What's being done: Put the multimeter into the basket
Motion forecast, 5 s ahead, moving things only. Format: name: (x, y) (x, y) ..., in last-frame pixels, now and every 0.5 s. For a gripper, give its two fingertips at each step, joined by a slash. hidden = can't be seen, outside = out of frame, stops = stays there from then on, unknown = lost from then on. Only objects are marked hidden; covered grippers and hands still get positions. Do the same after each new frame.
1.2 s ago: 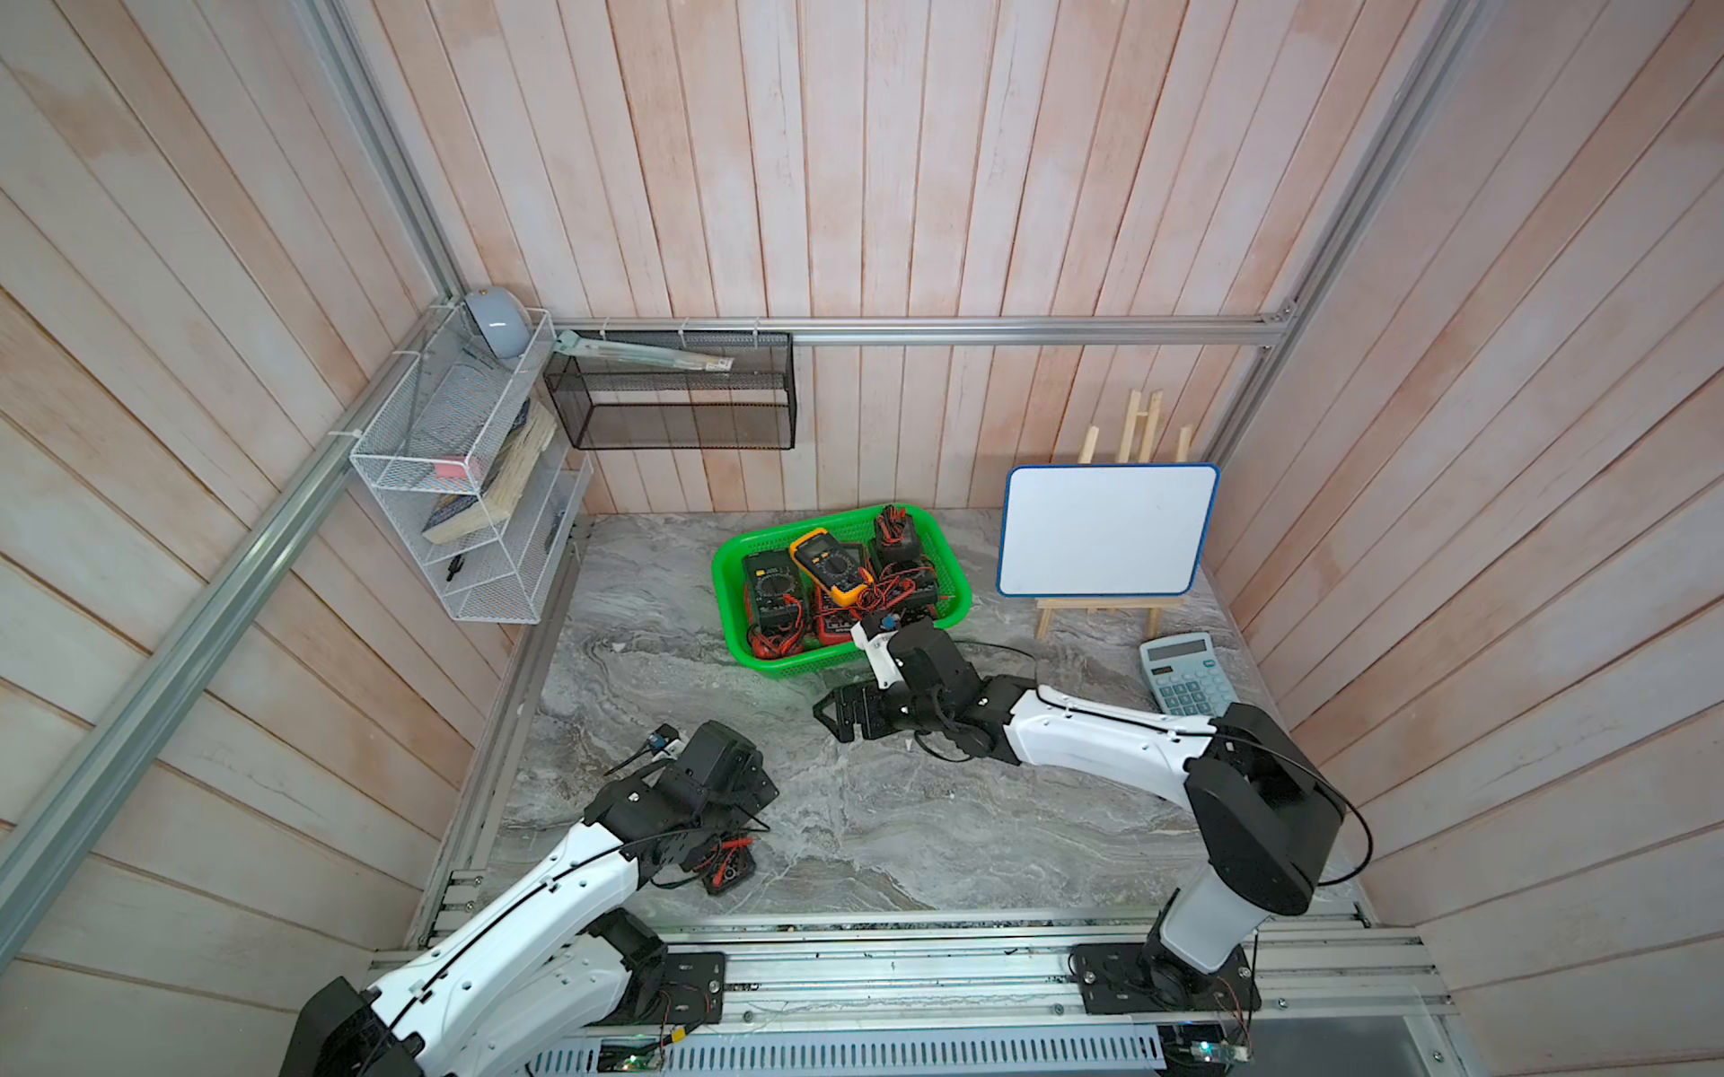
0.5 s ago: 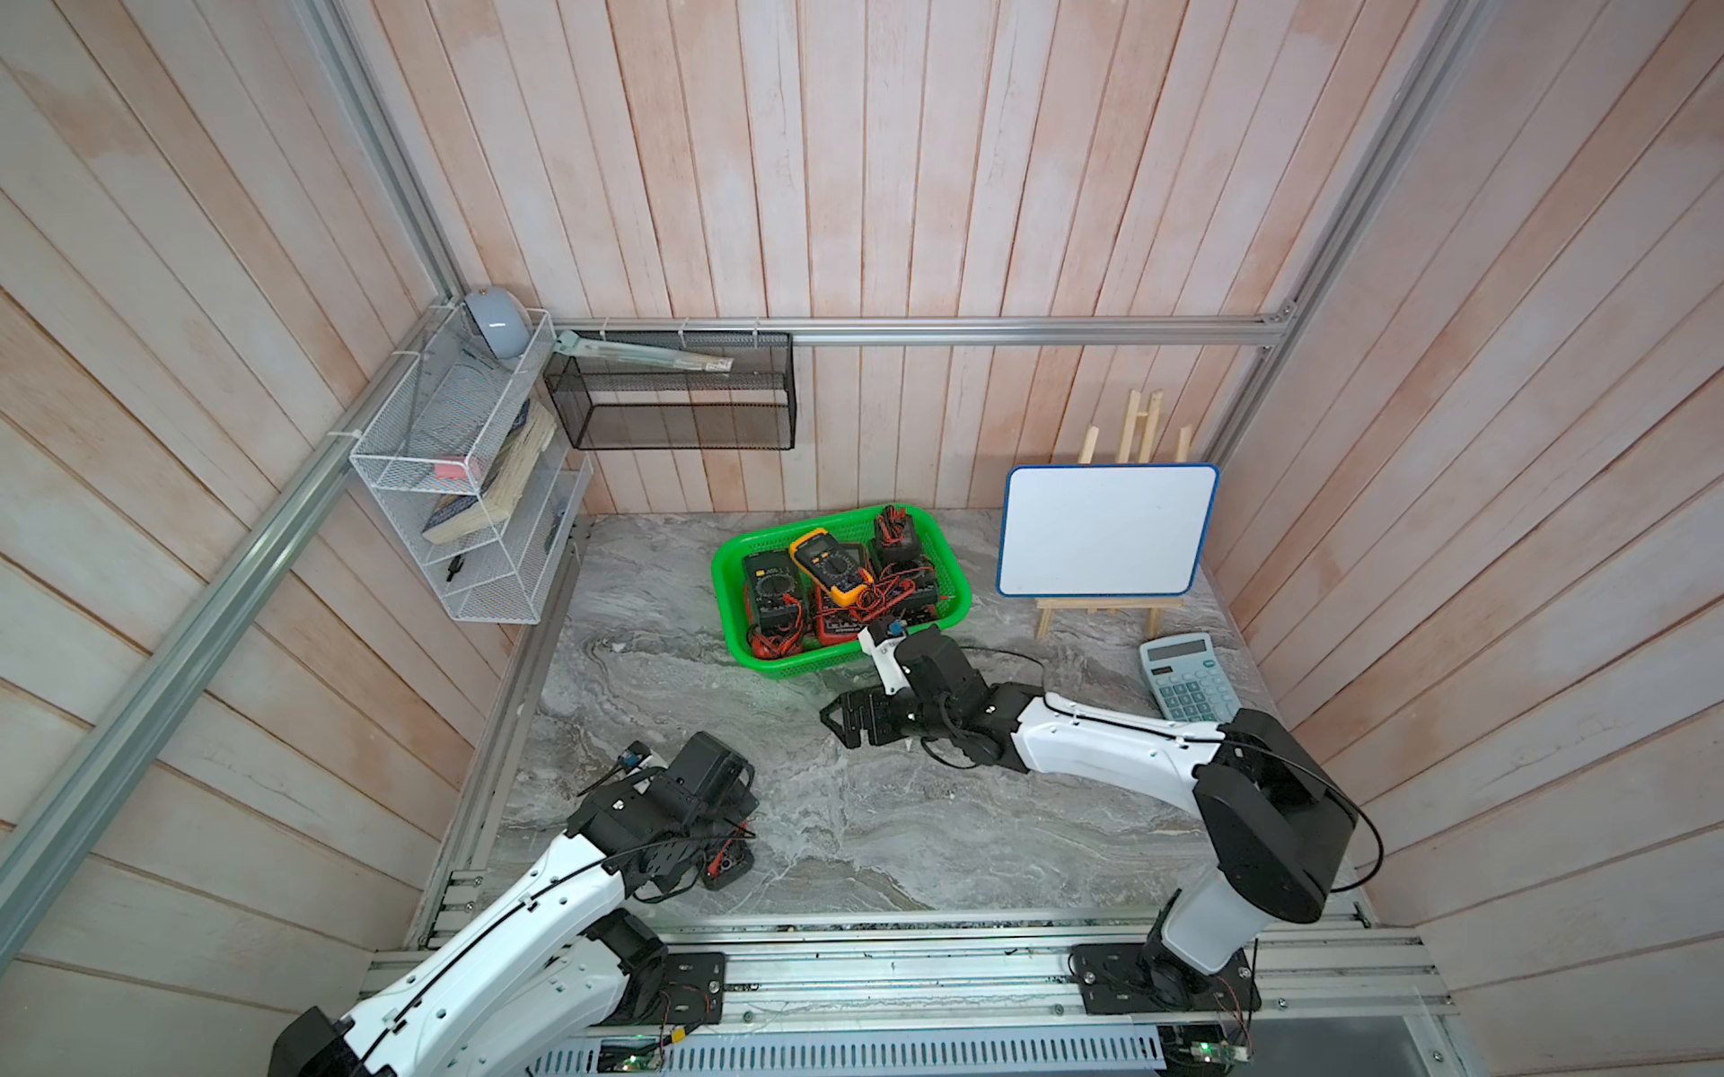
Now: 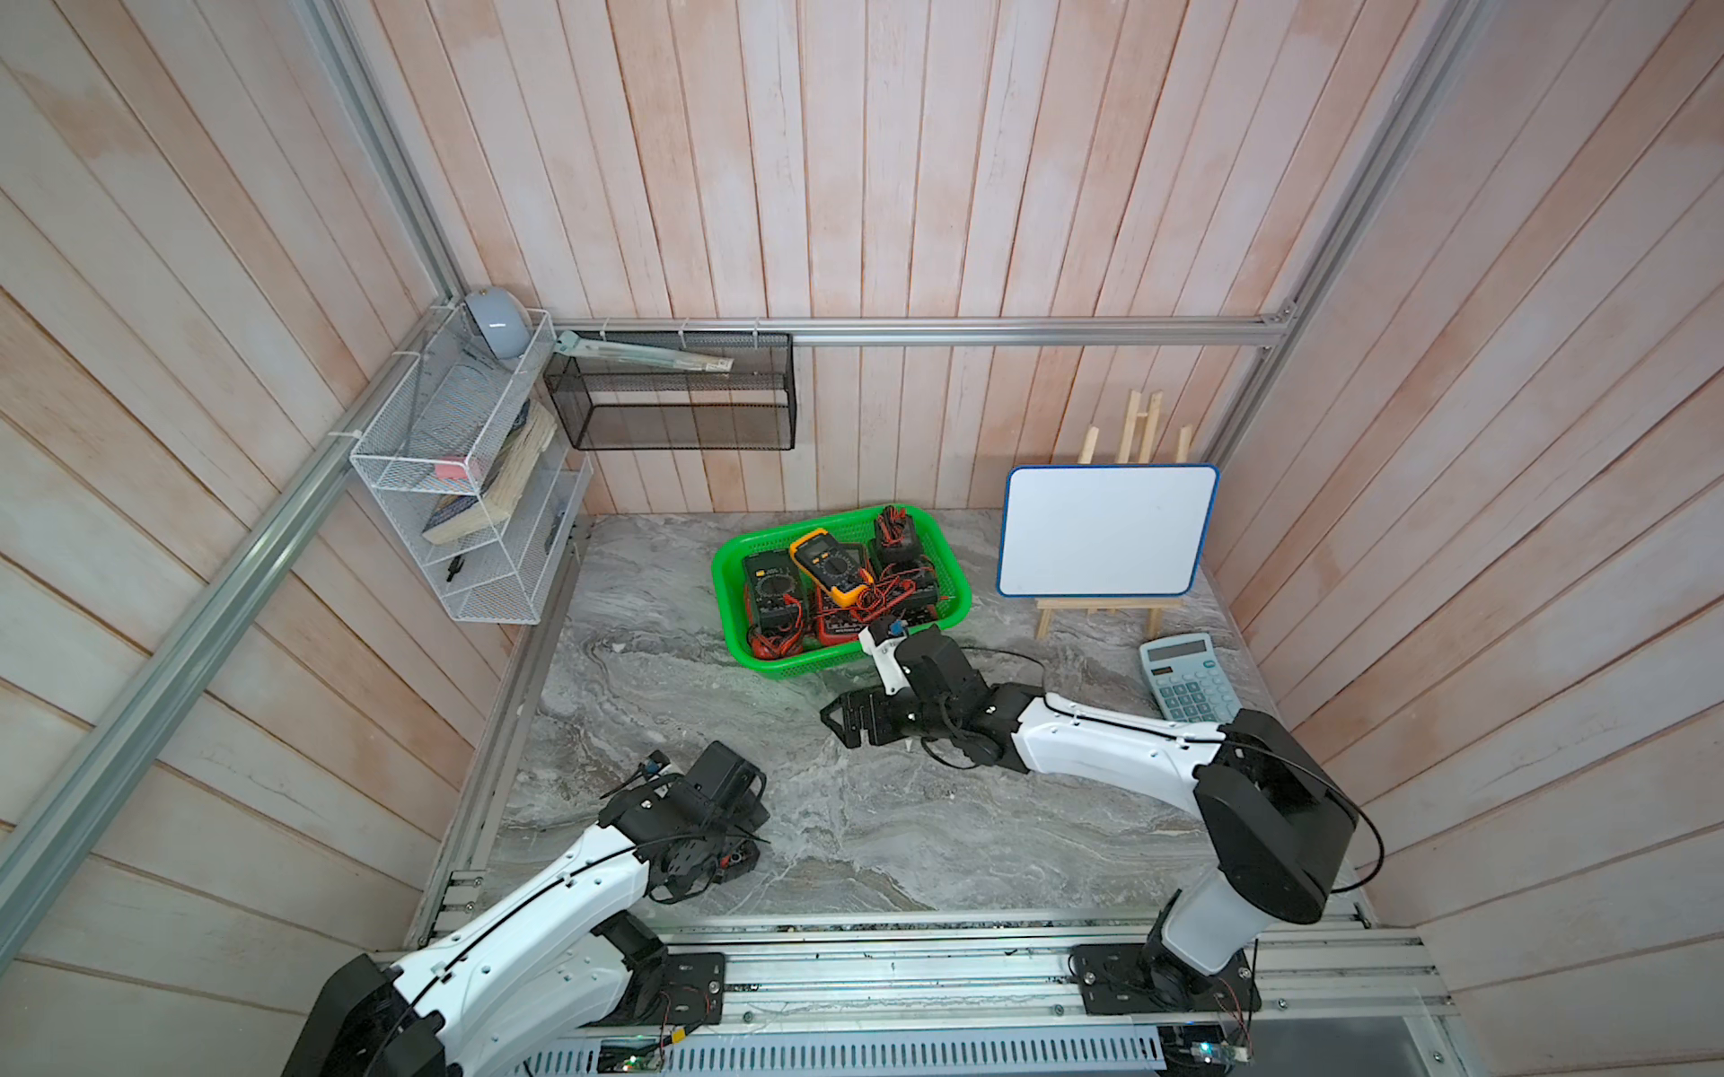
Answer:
small black and red multimeter: (722, 862) (722, 862) (735, 818) (738, 738) (735, 563) (760, 522) (760, 538) (767, 552) (768, 563) stops
robot's left gripper: (692, 860)/(749, 811) (705, 848)/(752, 811) (715, 834)/(741, 813) (718, 723)/(744, 704) (743, 581)/(765, 566) (767, 538)/(783, 524) (771, 554)/(784, 537) (766, 585)/(797, 546) (764, 588)/(797, 549) (746, 562)/(785, 526) (702, 574)/(757, 553)
robot's right gripper: (822, 715)/(872, 702) (822, 714)/(873, 702) (824, 715)/(874, 702) (856, 665)/(907, 660) (908, 628)/(959, 633) (917, 636)/(967, 643) (927, 638)/(977, 646) (929, 640)/(979, 649) (930, 640)/(980, 649) (936, 634)/(987, 644) (981, 601)/(1032, 617)

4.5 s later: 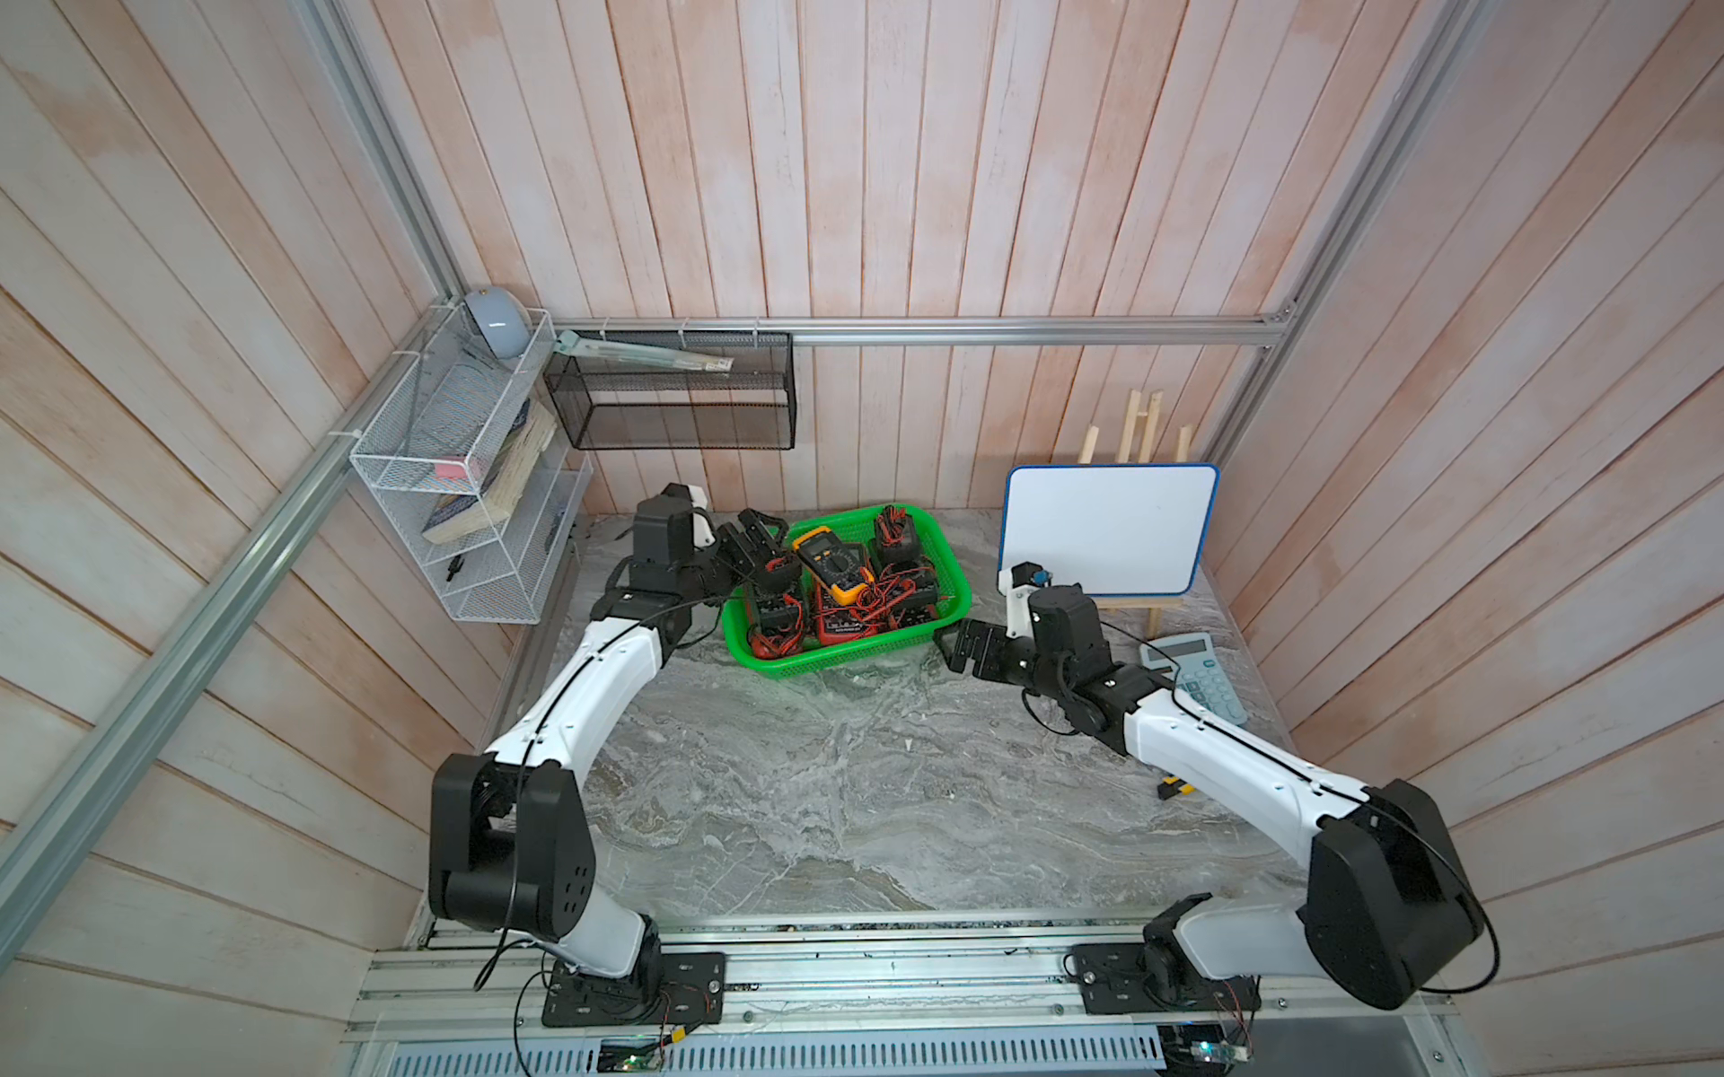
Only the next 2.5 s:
robot's left gripper: (746, 562)/(785, 526) (702, 574)/(757, 553) (670, 604)/(736, 600) (625, 644)/(696, 637) (621, 673)/(689, 662) (620, 652)/(686, 642)
robot's right gripper: (936, 634)/(987, 644) (981, 601)/(1032, 617) (1036, 576)/(1093, 595) (1143, 614)/(1210, 644) (1138, 654)/(1204, 679) (1114, 654)/(1181, 667)

